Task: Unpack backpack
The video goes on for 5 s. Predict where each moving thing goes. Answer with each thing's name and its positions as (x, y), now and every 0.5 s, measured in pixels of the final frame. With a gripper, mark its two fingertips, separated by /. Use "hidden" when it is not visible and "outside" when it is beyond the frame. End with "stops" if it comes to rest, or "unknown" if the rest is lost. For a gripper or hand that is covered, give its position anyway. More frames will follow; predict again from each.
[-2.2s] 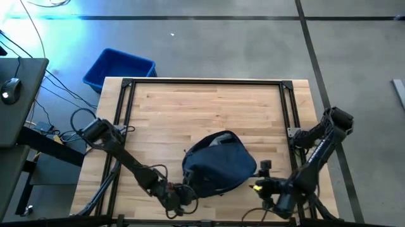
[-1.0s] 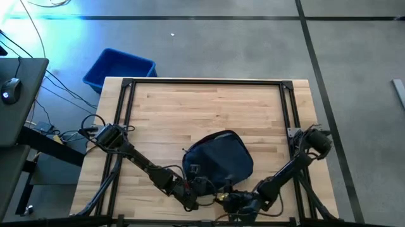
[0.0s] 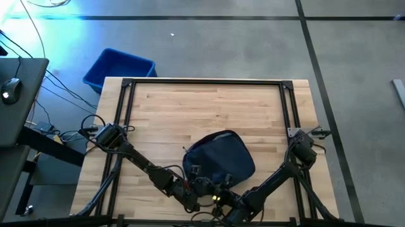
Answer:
navy blue zippered bag: (218, 162) (217, 164) (216, 165) (220, 161) (221, 166) (221, 166) (221, 166) (223, 166) (225, 165) (230, 168) (229, 170)
robot's left gripper: (210, 188)/(210, 189) (208, 192)/(207, 198) (207, 189)/(205, 195) (199, 183)/(199, 183) (202, 190)/(202, 190) (211, 190)/(209, 198) (213, 189)/(212, 192) (210, 189)/(210, 189) (207, 187)/(207, 187) (208, 191)/(208, 191) (214, 194)/(211, 203)
robot's right gripper: (208, 188)/(210, 184) (211, 194)/(211, 194) (210, 196)/(210, 196) (216, 193)/(216, 193) (216, 196)/(216, 196) (213, 196)/(213, 196) (212, 197)/(212, 197) (213, 202)/(214, 200) (217, 199)/(217, 199) (221, 203)/(221, 203) (216, 203)/(216, 203)

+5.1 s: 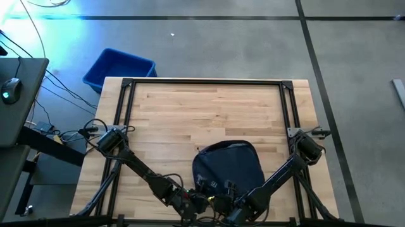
navy blue zippered bag: (228, 170) (228, 170) (228, 169) (229, 168) (229, 168) (230, 169) (232, 170) (232, 171) (227, 166) (217, 158) (213, 157)
robot's left gripper: (215, 192)/(212, 201) (213, 195)/(213, 195) (213, 192)/(213, 192) (211, 188)/(211, 188) (209, 185)/(209, 185) (209, 184)/(209, 184) (208, 184)/(208, 184) (206, 179)/(206, 179) (203, 187)/(203, 187) (207, 192)/(207, 194) (209, 187)/(208, 193)
robot's right gripper: (216, 203)/(216, 203) (215, 203)/(215, 202) (208, 201)/(211, 195) (212, 199)/(212, 198) (216, 202)/(216, 202) (212, 202)/(213, 196) (219, 206)/(220, 200) (211, 216)/(211, 210) (220, 196)/(221, 191) (219, 197)/(220, 192) (212, 194)/(214, 189)

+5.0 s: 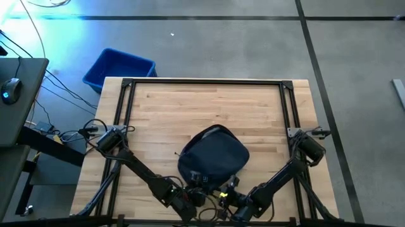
navy blue zippered bag: (213, 157) (213, 157) (212, 157) (212, 157) (210, 156) (207, 156) (208, 160) stops
robot's left gripper: (209, 187)/(208, 193) (208, 186)/(208, 186) (206, 185)/(206, 185) (203, 185)/(203, 185) (194, 179)/(194, 179) (177, 155)/(177, 155) (176, 180)/(176, 187) (205, 186)/(203, 192) (201, 182)/(201, 182) (189, 172)/(189, 172) (179, 159)/(179, 159)
robot's right gripper: (212, 194)/(214, 189) (207, 193)/(209, 188) (203, 197)/(207, 187) (208, 190)/(208, 190) (227, 181)/(228, 181) (216, 196)/(216, 196) (205, 190)/(205, 190) (207, 199)/(207, 199) (219, 200)/(219, 200) (226, 197)/(226, 197) (199, 193)/(199, 193)

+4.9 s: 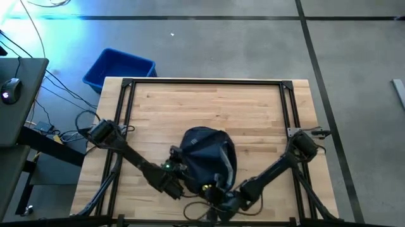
navy blue zippered bag: (207, 161) (203, 160) (199, 158) (198, 158) (199, 158) (197, 158) (205, 159) stops
robot's left gripper: (183, 155)/(183, 155) (174, 175)/(174, 177) (173, 158)/(173, 168) (192, 177)/(192, 187) (194, 185)/(194, 185) (183, 185)/(183, 185) (182, 168)/(181, 169) (170, 166)/(169, 171) (168, 177)/(168, 183) (193, 187)/(192, 193) (193, 186)/(193, 187)
robot's right gripper: (200, 196)/(200, 196) (195, 190)/(195, 190) (195, 196)/(195, 196) (193, 194)/(193, 194) (199, 194)/(199, 194) (219, 187)/(219, 187) (214, 202)/(214, 202) (194, 187)/(194, 187) (195, 190)/(195, 190) (197, 193)/(197, 193) (200, 194)/(200, 194)

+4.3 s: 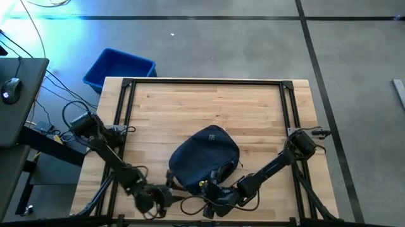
navy blue zippered bag: (204, 160) (203, 160) (202, 161) (198, 162) (197, 162) (198, 163) (203, 168) (216, 174) (230, 181) (242, 187) (249, 191)
robot's left gripper: (187, 191)/(186, 197) (195, 184)/(193, 189) (188, 191)/(188, 191) (175, 190)/(175, 190) (175, 187)/(175, 187) (176, 188)/(176, 188) (177, 188)/(177, 188) (198, 195)/(198, 196) (211, 198)/(210, 201) (200, 186)/(199, 192) (222, 181)/(221, 184)
robot's right gripper: (196, 192)/(196, 192) (197, 193)/(197, 193) (211, 190)/(211, 190) (237, 170)/(237, 170) (236, 169)/(236, 169) (233, 173)/(234, 169) (224, 167)/(227, 159) (255, 199)/(257, 194) (284, 199)/(287, 196) (251, 194)/(253, 190) (255, 189)/(257, 186)

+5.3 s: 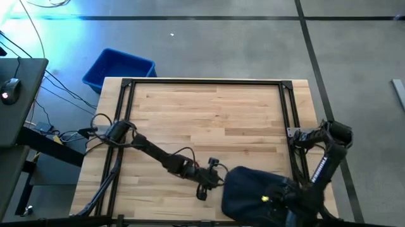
navy blue zippered bag: (259, 197) (265, 190) (264, 189) (263, 187) (263, 185) (264, 189) (264, 195) stops
robot's left gripper: (223, 182)/(222, 185) (210, 187)/(209, 190) (208, 188)/(207, 191) (208, 188)/(207, 191) (209, 183)/(208, 186) (215, 185)/(214, 188) (217, 187)/(216, 190) (216, 191)/(215, 193) (186, 161)/(186, 161) (163, 141)/(163, 141) (158, 133)/(158, 133)
robot's right gripper: (271, 200)/(273, 196) (285, 191)/(286, 187) outside (291, 225)/(292, 221) (273, 186)/(274, 185) (273, 204)/(273, 204) (265, 210)/(265, 210) (263, 205)/(263, 205) (258, 170)/(258, 170) (244, 147)/(244, 147) (251, 133)/(251, 133)

